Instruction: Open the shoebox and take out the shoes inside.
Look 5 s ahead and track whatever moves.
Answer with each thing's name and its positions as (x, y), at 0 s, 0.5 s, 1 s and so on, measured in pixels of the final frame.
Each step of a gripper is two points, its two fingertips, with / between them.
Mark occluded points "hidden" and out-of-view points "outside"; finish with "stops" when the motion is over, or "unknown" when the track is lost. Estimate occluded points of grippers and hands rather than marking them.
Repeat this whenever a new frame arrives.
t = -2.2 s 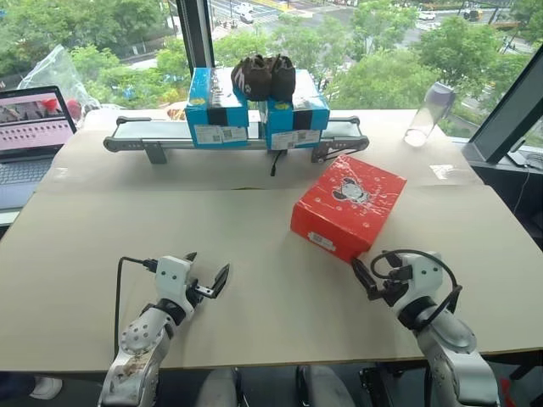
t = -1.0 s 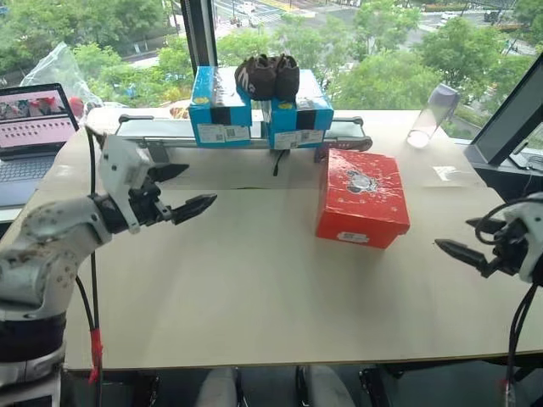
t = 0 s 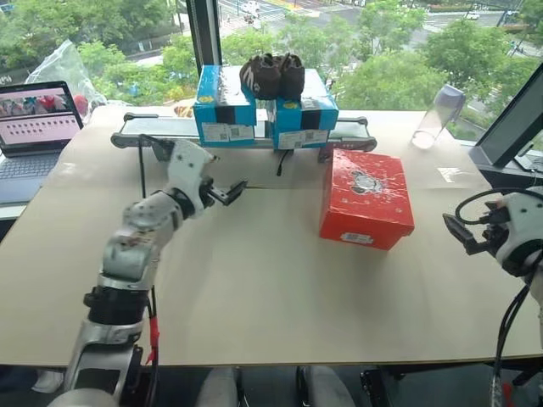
red shoebox: (366, 198) (366, 198) (366, 198) (367, 198) (362, 201) (326, 223) (314, 230) stops
left gripper: (216, 168)/(247, 181) (241, 178)/(254, 188) (279, 199)/(283, 203) (308, 213)/(313, 217) (313, 222)/(318, 225) (272, 239)/(276, 243) (235, 233)/(239, 237) (203, 217)/(222, 237) (191, 206)/(213, 234) (189, 200)/(208, 234) (187, 198)/(203, 237)
right gripper: (443, 214)/(485, 203) (449, 235)/(466, 227) (447, 247)/(452, 241) (406, 237)/(410, 233) (388, 238)/(393, 235) (361, 265)/(365, 260) (385, 278)/(388, 273) (383, 264)/(404, 248) (384, 258)/(410, 239) (369, 262)/(383, 250) (349, 262)/(351, 258)

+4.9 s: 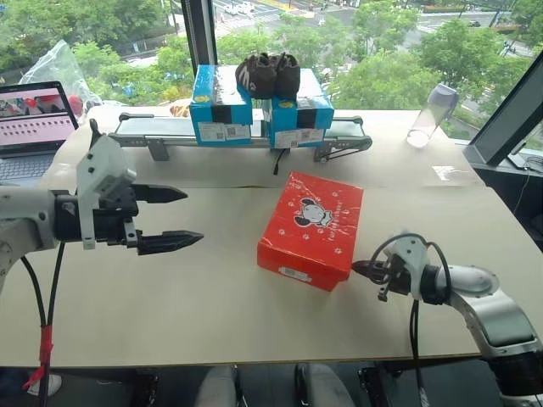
red shoebox: (313, 231) (297, 219) (278, 204) (276, 215) (279, 221) (280, 221) (281, 221) (279, 219) (277, 218) (281, 222) (281, 222)
grey canvas shoe: hidden hidden (311, 237) (311, 237) (311, 237) (310, 236) (309, 236) (307, 233) (304, 212) (359, 181) (429, 194)
left gripper: (188, 196)/(204, 236) (179, 205)/(197, 244) (170, 212)/(191, 252) (184, 211)/(203, 251) (204, 210)/(219, 250) (209, 211)/(225, 251) (211, 212)/(227, 251) (214, 211)/(229, 251) (220, 208)/(234, 248) (227, 211)/(240, 250) (229, 214)/(241, 253)
right gripper: (351, 267)/(353, 264) (306, 221)/(307, 217) (253, 173)/(255, 170) (272, 196)/(272, 179) (308, 237)/(304, 198) (307, 245)/(304, 209) (299, 249)/(297, 222) (294, 246)/(294, 229) (297, 217)/(298, 208) (352, 181)/(354, 173) (424, 183)/(426, 176)

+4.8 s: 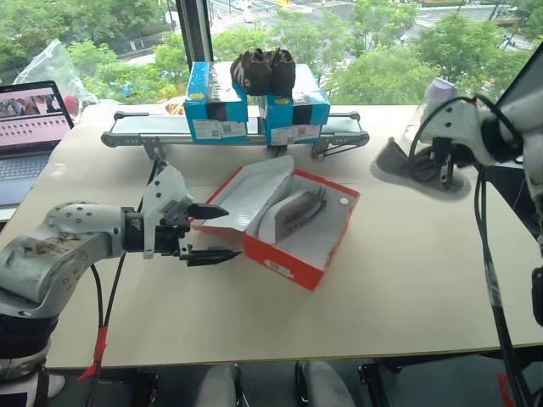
grey canvas shoe: (418, 173) (441, 217) (439, 229) (438, 237) stops
grey canvas shoe: (289, 215) (289, 215) (287, 215) (285, 215) (285, 215) (285, 215) (286, 216) (291, 215) (295, 207) (368, 178) (439, 176)
left gripper: (229, 213)/(242, 252) (229, 215)/(241, 254) (226, 215)/(237, 254) (224, 213)/(236, 252) (220, 212)/(232, 251) (216, 212)/(230, 250) (214, 211)/(229, 249) (213, 211)/(228, 250) (211, 209)/(227, 248) (218, 193)/(234, 233) (228, 176)/(244, 218)
right gripper: (413, 172)/(415, 165) (436, 196)/(439, 190) (405, 175)/(422, 169) (340, 139)/(347, 136) (312, 173)/(327, 188) (295, 191)/(312, 210) (285, 198)/(303, 218) (285, 198)/(299, 214) (288, 191)/(296, 201) (359, 161)/(366, 168) (423, 160)/(428, 164)

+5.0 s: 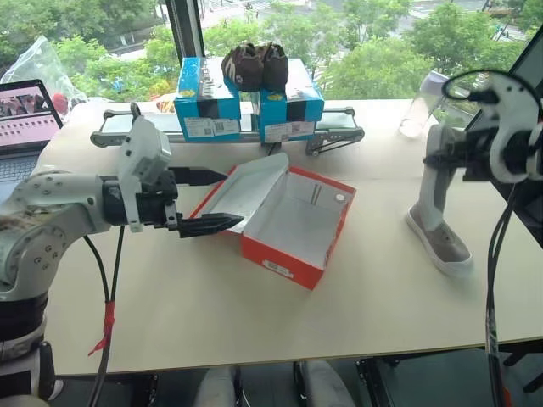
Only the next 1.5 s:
grey canvas shoe: (438, 237) (443, 238) (446, 240) (448, 241)
grey canvas shoe: (439, 176) (417, 219) (412, 231) (412, 234)
left gripper: (228, 176)/(244, 218) (232, 170)/(249, 211) (225, 173)/(243, 212) (210, 175)/(230, 210)
right gripper: (423, 160)/(428, 164) (398, 209)/(406, 204) (395, 210)/(413, 196) (395, 191)/(427, 173)

